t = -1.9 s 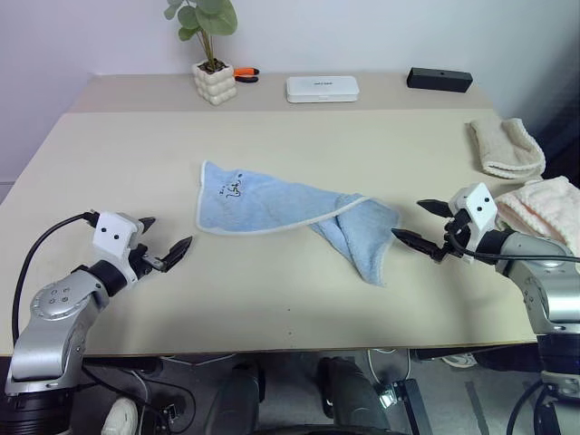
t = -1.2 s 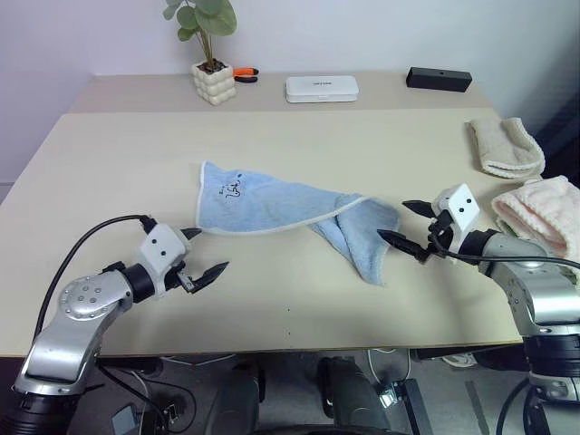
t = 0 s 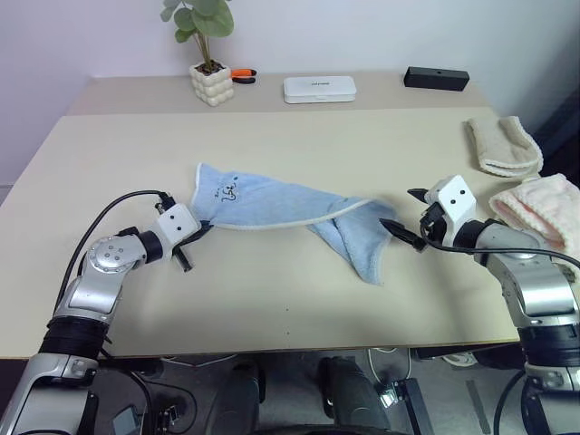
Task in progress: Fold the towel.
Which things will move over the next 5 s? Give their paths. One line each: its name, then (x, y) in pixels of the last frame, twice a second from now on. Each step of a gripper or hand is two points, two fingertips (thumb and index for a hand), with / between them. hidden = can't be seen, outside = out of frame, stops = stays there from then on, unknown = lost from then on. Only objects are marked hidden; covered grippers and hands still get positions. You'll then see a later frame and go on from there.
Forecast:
light blue towel: (295, 213) (290, 215) (315, 206) (271, 116) (271, 196) (269, 220) stops
left gripper: (210, 222)/(214, 225) (201, 224)/(205, 227) (194, 195)/(196, 199) (141, 102)/(142, 107) (139, 220)/(143, 224) (157, 221)/(161, 224) (163, 208)/(173, 216) (129, 175)/(157, 185) (176, 186)/(202, 208) (259, 221)/(278, 255) (271, 230)/(290, 263)
right gripper: (406, 190)/(379, 218) (393, 190)/(372, 213) (392, 173)/(387, 180) (404, 93)/(403, 98) (407, 206)/(405, 212) (385, 205)/(383, 212) (372, 191)/(367, 201) (383, 173)/(370, 195) (393, 205)/(371, 222) (369, 226)/(360, 232) (374, 225)/(371, 229)

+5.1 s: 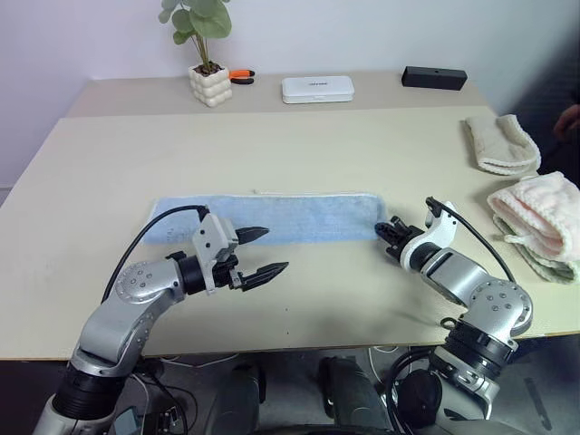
light blue towel: (266, 218) (346, 223) (300, 227) (298, 227) (298, 227) (301, 229) (304, 229) (283, 221) (259, 216) (270, 221) (269, 221)
left gripper: (269, 230)/(289, 263) (281, 231)/(300, 263) (284, 232)/(304, 265) (275, 237)/(295, 268) (238, 247)/(264, 268) (210, 266)/(239, 262) (230, 217)/(236, 218) (205, 203)/(209, 206) (230, 191)/(234, 194) (272, 212)/(283, 217) (231, 196)/(251, 203)
right gripper: (378, 224)/(375, 228) (455, 207)/(454, 213) (335, 238)/(333, 242) (339, 220)/(322, 247) (334, 227)/(331, 230) (333, 177)/(314, 217) (322, 185)/(304, 227) (324, 195)/(306, 238) (332, 207)/(314, 247) (335, 211)/(317, 246) (332, 210)/(316, 235)
human hand: (567, 135)/(556, 137) (552, 131)/(542, 132) (562, 127)/(553, 129) (556, 126)/(547, 128) (557, 126)/(548, 128) (561, 127)/(552, 129) (570, 134)/(560, 135) (570, 134)/(561, 135) (567, 132)/(558, 134) (560, 128)/(550, 130) (560, 126)/(551, 128)

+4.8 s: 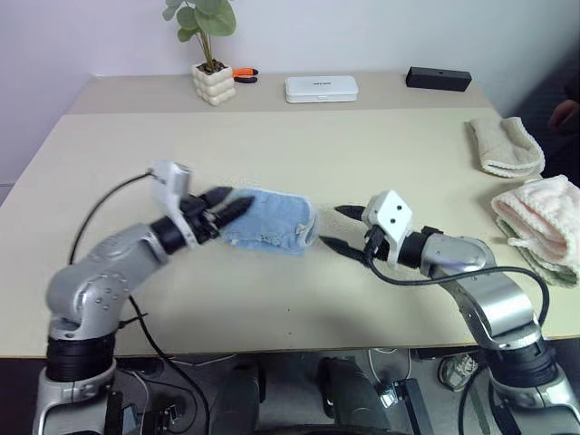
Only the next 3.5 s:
light blue towel: (269, 221) (269, 221) (269, 222) (288, 212) (335, 183) (412, 197) (452, 218) (451, 220)
left gripper: (232, 188)/(255, 197) (230, 206)/(245, 212) (228, 224)/(235, 228) (237, 236)/(239, 239) (246, 241)/(249, 244) (269, 244)/(271, 247) (276, 242)/(279, 245) (253, 223)/(256, 226)
right gripper: (333, 208)/(319, 237) (331, 213)/(312, 232) (328, 218)/(305, 227) (323, 214)/(313, 215) (356, 180)/(352, 184) (430, 205)/(427, 211) (503, 214)/(497, 221) (529, 189)/(521, 197)

